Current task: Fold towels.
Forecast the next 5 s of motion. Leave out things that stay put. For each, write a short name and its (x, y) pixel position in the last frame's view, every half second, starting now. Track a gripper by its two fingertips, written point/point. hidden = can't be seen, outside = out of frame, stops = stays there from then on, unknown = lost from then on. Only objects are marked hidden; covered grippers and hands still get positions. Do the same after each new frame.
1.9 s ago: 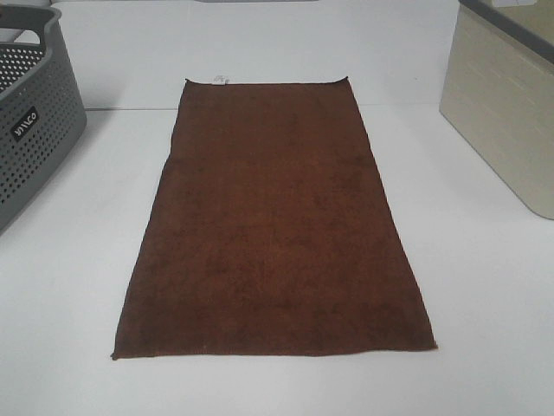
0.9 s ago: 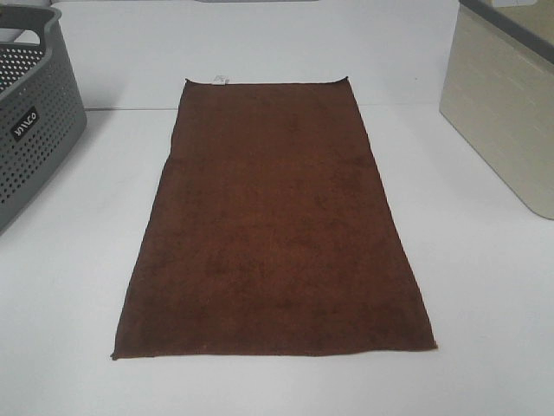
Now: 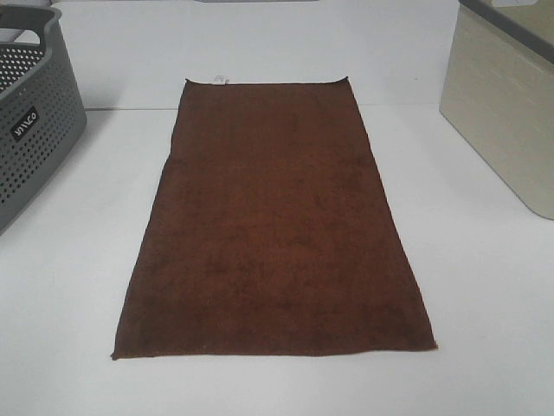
left gripper: outside outside outside outside outside outside (13, 259)/(0, 283) (88, 267)/(57, 289) (130, 273)/(97, 294) (161, 278)/(131, 298) (158, 291)/(151, 298)
right gripper: outside outside outside outside outside outside (507, 257)/(552, 277) (450, 271)/(510, 289) (415, 275)/(471, 295) (387, 278)/(436, 299) (370, 292)/(384, 300)

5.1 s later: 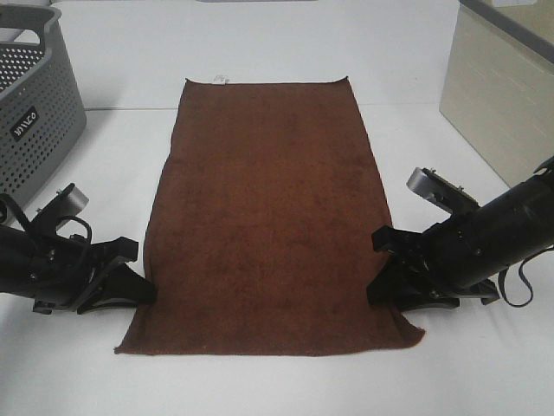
brown towel: (270, 224) (270, 226) (268, 250) (269, 258) (268, 219) (264, 179) (264, 162) (267, 151) (268, 155) (269, 158) (270, 160)
left gripper: (156, 293)/(152, 298) (151, 302)/(146, 307) (124, 331)/(119, 338) (117, 331)/(112, 338) (131, 245)/(126, 250) (144, 140)/(140, 144) (164, 97)/(161, 102) (171, 89)/(166, 95) (180, 103)/(161, 116) (189, 117)/(155, 137) (190, 133)/(146, 155)
right gripper: (368, 295)/(376, 300) (385, 297)/(390, 303) (403, 327)/(408, 334) (409, 337)/(415, 344) (385, 242)/(391, 247) (357, 141)/(362, 145) (346, 97)/(350, 102) (341, 95)/(347, 99) (340, 102)/(365, 110) (338, 110)/(382, 120) (344, 123)/(396, 137)

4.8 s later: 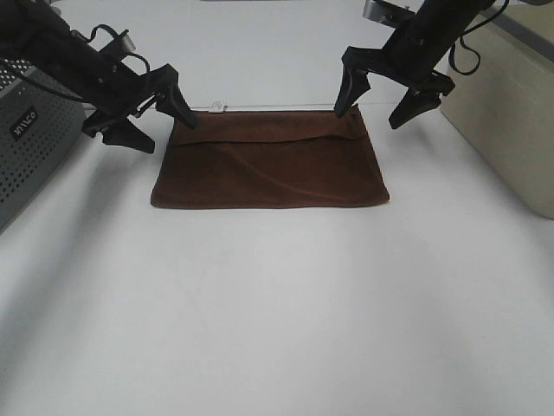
brown towel: (270, 160) (270, 160) (270, 160) (271, 160) (270, 161) (265, 170) (258, 208) (255, 191) (255, 167) (255, 174) (255, 176)
left gripper: (194, 125)/(152, 149) (183, 144)/(137, 165) (183, 172)/(136, 189) (194, 180)/(157, 190) (179, 192)/(169, 195) (158, 197)/(153, 201) (132, 247)/(126, 250) (132, 201)/(127, 204) (138, 140)/(134, 145) (163, 148)/(127, 157) (173, 163)/(127, 174)
right gripper: (338, 114)/(392, 126) (353, 136)/(403, 155) (357, 153)/(403, 178) (352, 169)/(390, 187) (358, 182)/(368, 186) (369, 192)/(374, 194) (381, 239)/(386, 242) (368, 200)/(373, 203) (357, 151)/(362, 153) (339, 153)/(377, 166) (334, 149)/(387, 165)

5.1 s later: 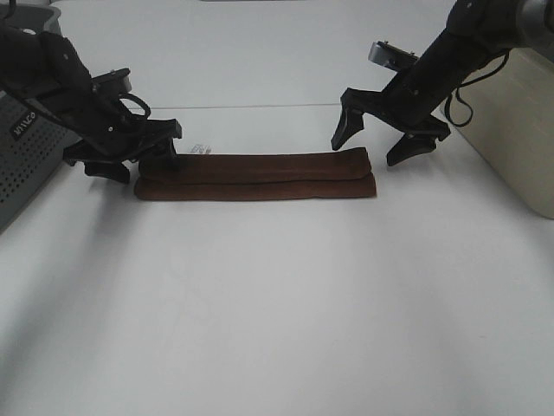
brown towel: (255, 176) (255, 176) (222, 173) (208, 166) (230, 164) (249, 171) (249, 174) stops
left gripper: (174, 167)/(128, 179) (166, 173)/(158, 177) (131, 148)/(126, 151) (133, 107)/(127, 111) (213, 103)/(203, 107) (286, 110)/(252, 122) (253, 59)/(215, 78) (188, 64)/(148, 81) (183, 69)/(143, 84) (155, 66)/(114, 76) (98, 52)/(55, 54)
right gripper: (334, 147)/(389, 163) (334, 147)/(389, 163) (334, 155)/(389, 173) (332, 158)/(389, 180) (335, 126)/(394, 149) (334, 118)/(392, 143) (296, 100)/(348, 135) (202, 96)/(247, 144) (226, 121)/(273, 160) (267, 115)/(320, 146) (324, 72)/(392, 97)

